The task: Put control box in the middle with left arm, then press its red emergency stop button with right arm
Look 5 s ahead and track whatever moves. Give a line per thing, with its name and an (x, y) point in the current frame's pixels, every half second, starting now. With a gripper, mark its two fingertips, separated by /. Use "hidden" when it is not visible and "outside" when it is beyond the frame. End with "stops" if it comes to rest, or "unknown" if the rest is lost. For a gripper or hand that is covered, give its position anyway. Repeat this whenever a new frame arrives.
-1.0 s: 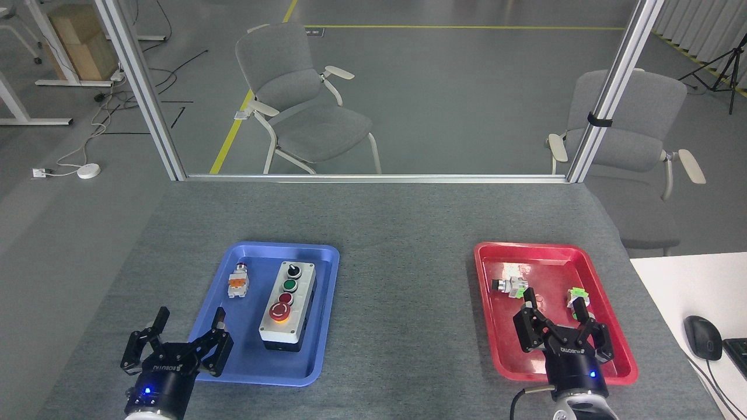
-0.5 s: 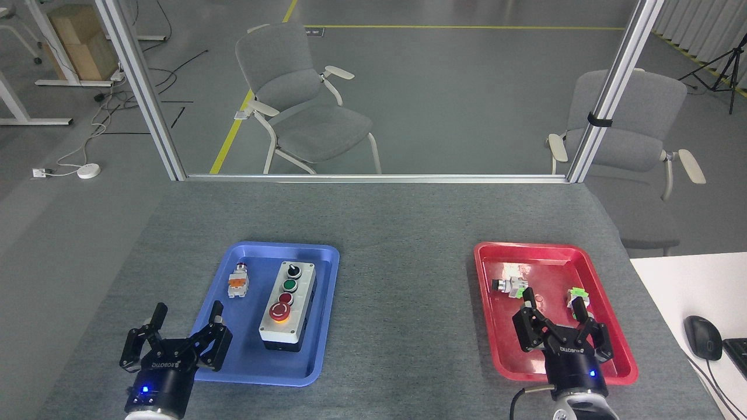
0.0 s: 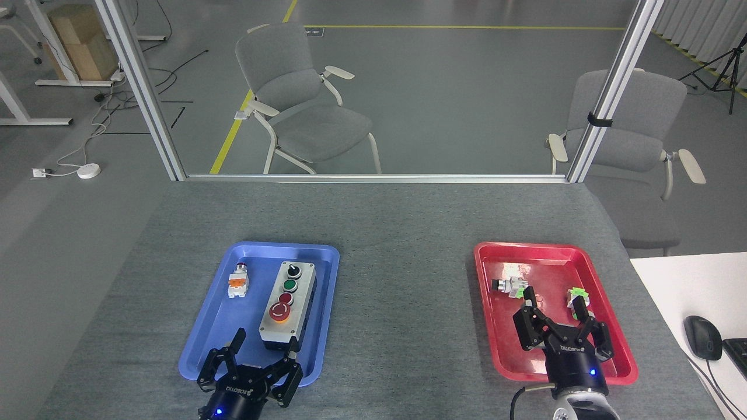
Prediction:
grey control box with buttons: (287, 306) (287, 306) (287, 306) (287, 306) (290, 302) (330, 274) (420, 296) (415, 318) (412, 319) (410, 324) (410, 324)
robot's left gripper: (243, 329)/(290, 335) (247, 332)/(293, 334) (254, 334)/(298, 335) (258, 317)/(300, 317) (285, 308)/(285, 308) (304, 272)/(304, 272) (413, 306)/(413, 306) (407, 323)/(407, 323) (382, 316)/(420, 337) (368, 326)/(410, 349) (268, 325)/(315, 340)
robot's right gripper: (574, 294)/(529, 287) (574, 293)/(529, 286) (575, 293)/(529, 286) (574, 293)/(528, 286) (574, 293)/(528, 286) (573, 293)/(527, 286) (573, 293)/(528, 286) (574, 293)/(528, 286) (573, 292)/(528, 284) (577, 289)/(536, 284) (551, 260)/(551, 260)

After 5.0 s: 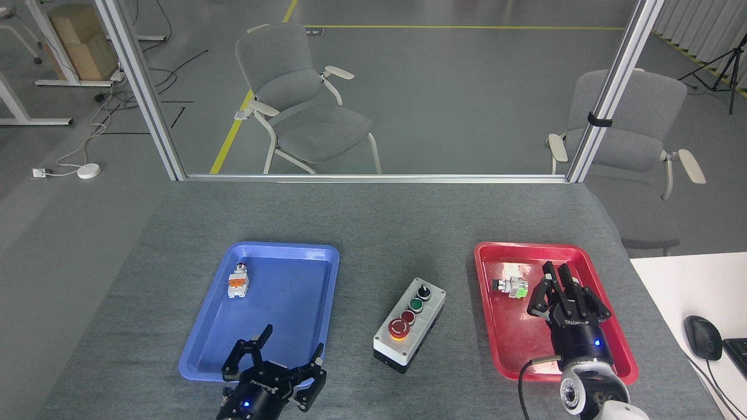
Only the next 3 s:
robot's left gripper: (272, 327)/(319, 343) (195, 280)/(242, 275) (189, 277)/(236, 271) (187, 276)/(234, 270) (187, 285)/(234, 280) (196, 318)/(243, 313) (200, 320)/(245, 313)
robot's right gripper: (552, 262)/(552, 262) (423, 257)/(423, 257) (386, 290)/(386, 290) (382, 311)/(382, 311) (450, 240)/(410, 239) (535, 289)/(492, 282) (544, 319)/(498, 311)

